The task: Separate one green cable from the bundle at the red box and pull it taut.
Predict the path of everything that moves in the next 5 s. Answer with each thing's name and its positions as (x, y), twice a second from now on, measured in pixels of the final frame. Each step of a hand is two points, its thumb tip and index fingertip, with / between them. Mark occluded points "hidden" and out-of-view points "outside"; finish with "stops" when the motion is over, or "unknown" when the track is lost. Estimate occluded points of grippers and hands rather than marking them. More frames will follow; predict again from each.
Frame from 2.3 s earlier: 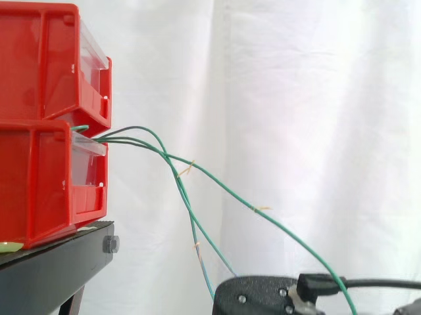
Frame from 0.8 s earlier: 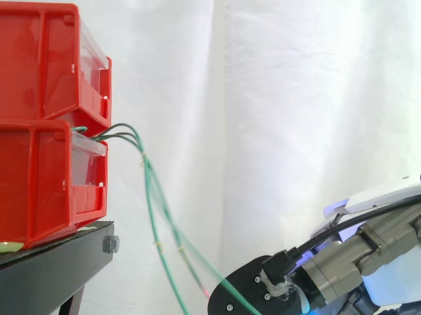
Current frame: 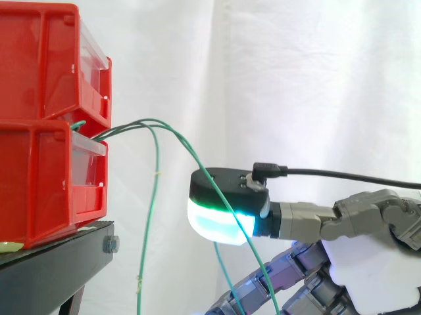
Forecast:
green cable: (200, 187) (181, 197) (180, 210) (188, 208) (200, 201) (207, 191) (212, 177) (213, 176) (211, 207) (210, 239) (211, 255)
green cable: (212, 182) (169, 205) (163, 207) (165, 215) (185, 218) (193, 235) (170, 259) (172, 233) (170, 225) (168, 216) (166, 211)
green cable: (154, 197) (133, 207) (122, 205) (102, 202) (84, 199) (72, 199) (61, 198) (68, 196) (102, 202) (136, 208) (155, 211)
five-fingered robot hand: (203, 231)/(187, 314) (204, 264)/(210, 314) (208, 255)/(208, 309) (208, 201)/(213, 284) (210, 162)/(224, 252) (219, 144)/(227, 221) (228, 136)/(227, 192) (235, 152)/(234, 194) (254, 199)/(255, 236) (273, 247)/(277, 277) (280, 267)/(285, 293)

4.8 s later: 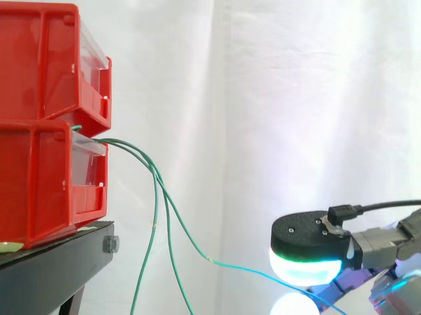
green cable: (209, 259) (214, 249) (219, 239) (225, 231) (236, 225) (248, 219) (249, 217) (249, 216) (251, 197) (257, 130) (257, 149)
green cable: (167, 211) (165, 210) (163, 209) (162, 208) (165, 207) (169, 205) (168, 207) (166, 209) (170, 207) (186, 201) (170, 202)
green cable: (156, 211) (153, 211) (150, 210) (146, 210) (142, 209) (138, 209) (137, 209) (136, 209) (134, 207) (139, 200) (122, 206)
five-fingered robot hand: (284, 276)/(289, 303) (275, 255)/(279, 279) (265, 234)/(269, 255) (255, 209)/(256, 234) (243, 164)/(227, 226) (230, 119)/(199, 217) (229, 108)/(193, 215) (231, 106)/(194, 214) (238, 91)/(208, 193) (252, 29)/(242, 108) (266, 98)/(249, 152)

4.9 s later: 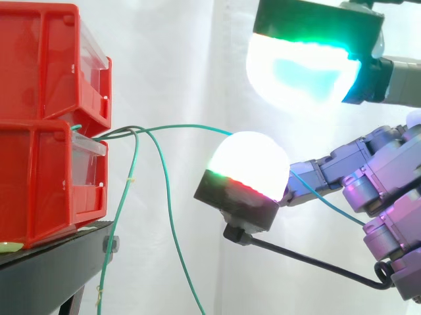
green cable: (258, 146) (251, 165) (248, 171) (245, 172) (242, 162) (239, 153) (236, 165) (239, 159) (237, 143) (237, 159) (237, 163)
green cable: (169, 202) (172, 202) (170, 203) (167, 203) (164, 203) (161, 202) (163, 203) (158, 202) (156, 202) (162, 203) (160, 203)
green cable: (121, 206) (126, 206) (124, 206) (118, 206) (107, 205) (96, 204) (100, 205) (91, 205) (88, 205) (98, 206) (96, 206)
five-fingered robot hand: (266, 92)/(249, 144) (266, 123)/(249, 184) (257, 132)/(237, 191) (247, 132)/(226, 186) (237, 120)/(215, 161) (226, 108)/(205, 137) (227, 99)/(179, 160) (227, 26)/(200, 139) (215, 69)/(188, 124) (212, 79)/(143, 157) (209, 66)/(128, 163)

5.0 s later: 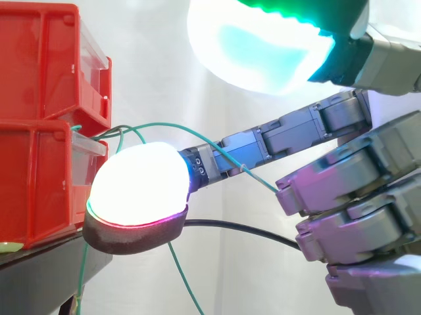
green cable: (237, 163) (237, 165) (243, 125) (262, 163) (260, 173) (255, 181) (256, 174) (256, 183) (247, 171) (244, 154) (245, 148)
green cable: (160, 203) (162, 203) (170, 197) (175, 205) (175, 207) (179, 207) (182, 205) (179, 206) (178, 206) (180, 204) (182, 203)
green cable: (96, 206) (95, 206) (95, 203) (133, 208) (131, 209) (138, 209) (149, 209) (145, 209) (137, 208) stops
five-fingered robot hand: (209, 66)/(128, 163) (209, 77)/(130, 168) (220, 0)/(132, 75) (257, 9)/(214, 97) (260, 21)/(202, 120) (253, 62)/(185, 148) (249, 119)/(236, 128) (244, 72)/(208, 144) (242, 51)/(207, 140) (240, 57)/(215, 120) (240, 60)/(214, 109)

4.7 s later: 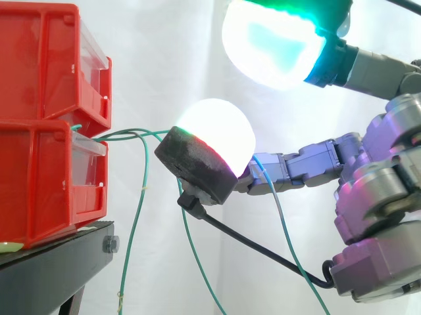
green cable: (246, 150) (245, 147) (244, 144) (242, 140) (246, 154) (235, 165) (237, 164) (243, 153) (245, 147) (238, 149) (240, 135)
five-fingered robot hand: (239, 62)/(216, 112) (241, 58)/(214, 108) (243, 53)/(211, 103) (236, 75)/(204, 102) (238, 62)/(236, 106) (238, 77)/(208, 146) (238, 71)/(213, 136) (234, 77)/(230, 112) (232, 78)/(231, 99) (231, 73)/(212, 104) (225, 83)/(213, 90)

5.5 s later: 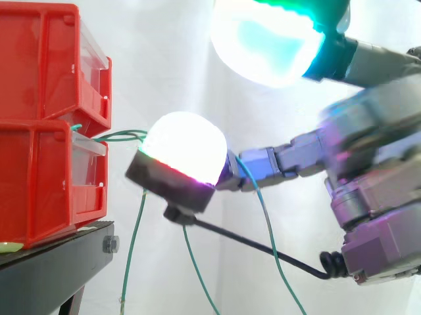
green cable: (232, 154) (230, 160) (232, 158) (230, 159) (228, 159) (230, 157) (228, 151) (231, 146) (236, 140) (241, 134) (246, 136)
five-fingered robot hand: (229, 59)/(182, 125) (232, 42)/(182, 139) (236, 27)/(195, 130) (235, 28)/(178, 140) (233, 29)/(156, 147) (231, 29)/(162, 138) (230, 30)/(149, 136) (232, 27)/(170, 121) (235, 25)/(199, 101) (238, 22)/(229, 81) (237, 22)/(262, 80)

